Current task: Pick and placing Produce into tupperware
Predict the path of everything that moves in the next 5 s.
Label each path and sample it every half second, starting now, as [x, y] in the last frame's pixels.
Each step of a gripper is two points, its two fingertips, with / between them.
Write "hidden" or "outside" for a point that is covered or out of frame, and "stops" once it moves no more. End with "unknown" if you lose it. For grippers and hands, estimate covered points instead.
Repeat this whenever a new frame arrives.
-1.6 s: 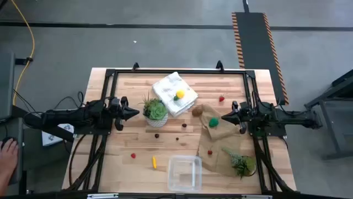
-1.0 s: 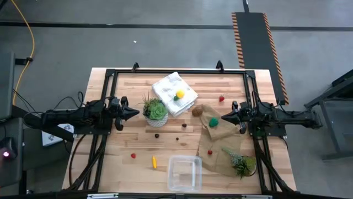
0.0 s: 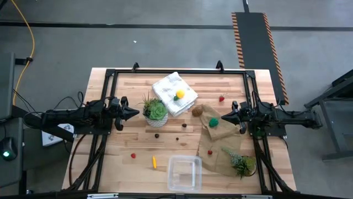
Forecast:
robot's left gripper: [139, 113]/[139, 113] [139, 113]/[139, 113] [139, 113]/[139, 113] [139, 113]/[139, 113] [139, 114]/[139, 114] [139, 116]/[139, 116] [139, 115]/[139, 115] [139, 112]/[139, 112] [102, 86]/[102, 86] [96, 74]/[96, 74] [101, 75]/[100, 76]
robot's right gripper: [221, 118]/[221, 118] [221, 118]/[221, 118] [221, 118]/[221, 118] [221, 118]/[221, 118] [221, 118]/[221, 118] [221, 118]/[221, 118] [221, 116]/[221, 116] [251, 84]/[251, 84] [252, 73]/[252, 73] [235, 75]/[237, 72] [225, 86]/[228, 82]

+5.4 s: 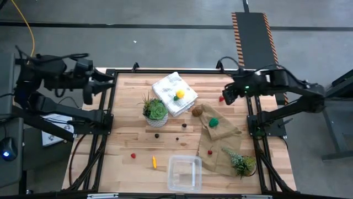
robot's left gripper: [116, 79]/[117, 85] [132, 84]/[134, 90] [138, 90]/[139, 96] [137, 90]/[139, 96] [140, 89]/[141, 95] [142, 92]/[144, 98] stops
robot's right gripper: [222, 92]/[227, 88] [221, 91]/[227, 88] [223, 84]/[229, 82] [225, 97]/[230, 96] [222, 98]/[228, 98] [219, 98]/[224, 97] [219, 99]/[225, 98] [218, 98]/[226, 97] [219, 100]/[227, 99] [218, 99]/[225, 99] [220, 99]/[223, 99]

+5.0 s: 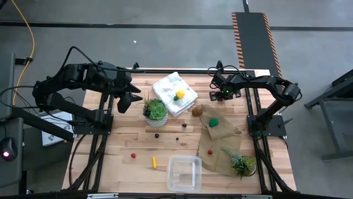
red strawberry with green leaves: [221, 98] hidden [194, 91] [187, 122] hidden hidden hidden hidden hidden hidden hidden
robot's left gripper: [141, 92]/[142, 99] [141, 92]/[142, 99] [141, 92]/[142, 99] [139, 108]/[137, 114] [127, 139]/[123, 146] [125, 160]/[122, 169] [131, 172]/[129, 181] [128, 175]/[126, 184] [129, 173]/[126, 183] stops
robot's right gripper: [220, 99]/[223, 99] [211, 91]/[215, 90] [192, 94]/[193, 92] [187, 126]/[187, 123] [182, 161]/[181, 156] [182, 182]/[183, 177] [184, 180]/[186, 175] [183, 175]/[186, 171] [181, 170]/[184, 166] [182, 172]/[185, 168] [181, 173]/[185, 167]

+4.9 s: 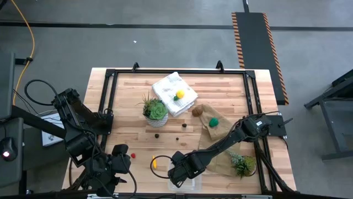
robot's left gripper: [129, 172]/[126, 182] [128, 171]/[126, 181] [137, 162]/[136, 171] [142, 126]/[143, 134] [142, 99]/[144, 106] [143, 89]/[145, 95] [142, 88]/[145, 94] [140, 90]/[143, 96] [139, 90]/[142, 97] [137, 92]/[139, 98] [136, 91]/[139, 97]
robot's right gripper: [181, 173]/[185, 167] [173, 166]/[178, 160] [180, 147]/[186, 142] [185, 125]/[190, 119] [194, 94]/[198, 88] [202, 81]/[205, 75] [203, 96]/[204, 90] [199, 104]/[198, 97] [197, 107]/[195, 98] [193, 109]/[192, 100] [194, 109]/[192, 100]

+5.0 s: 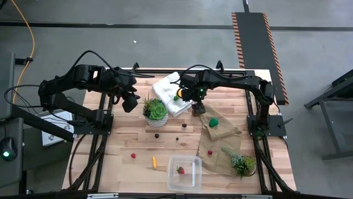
brown kiwi: [197, 112] [197, 112] [197, 112] [197, 112] [197, 112] [197, 112] [197, 112] [197, 112] [194, 110] [188, 105] [185, 102]
robot's right gripper: [194, 109]/[192, 100] [197, 109]/[196, 100] [202, 110]/[200, 101] [199, 115]/[197, 106] [198, 116]/[196, 108] [198, 118]/[196, 110] [200, 119]/[197, 111] [198, 118]/[197, 111] [197, 117]/[196, 110] [186, 110]/[186, 103] [184, 105]/[184, 98]

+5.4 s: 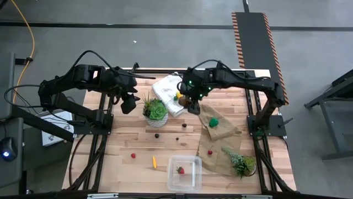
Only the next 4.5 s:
brown kiwi: [185, 101] [181, 127] [186, 151] [185, 163] hidden hidden hidden hidden hidden [188, 177]
robot's left gripper: [137, 93]/[139, 99] [144, 98]/[145, 105] [146, 97]/[148, 102] [146, 101]/[148, 106] [145, 110]/[145, 117] [144, 113]/[144, 120] [144, 113]/[143, 120] [144, 113]/[143, 120] [144, 113]/[143, 120] [141, 114]/[141, 121]
robot's right gripper: [184, 109]/[185, 101] [182, 134]/[181, 125] [187, 161]/[185, 151] [186, 171]/[184, 161] [183, 174]/[183, 165] [186, 177]/[186, 168] [189, 180]/[189, 170] [188, 181]/[189, 170] [180, 168]/[182, 157] [191, 147]/[197, 138]

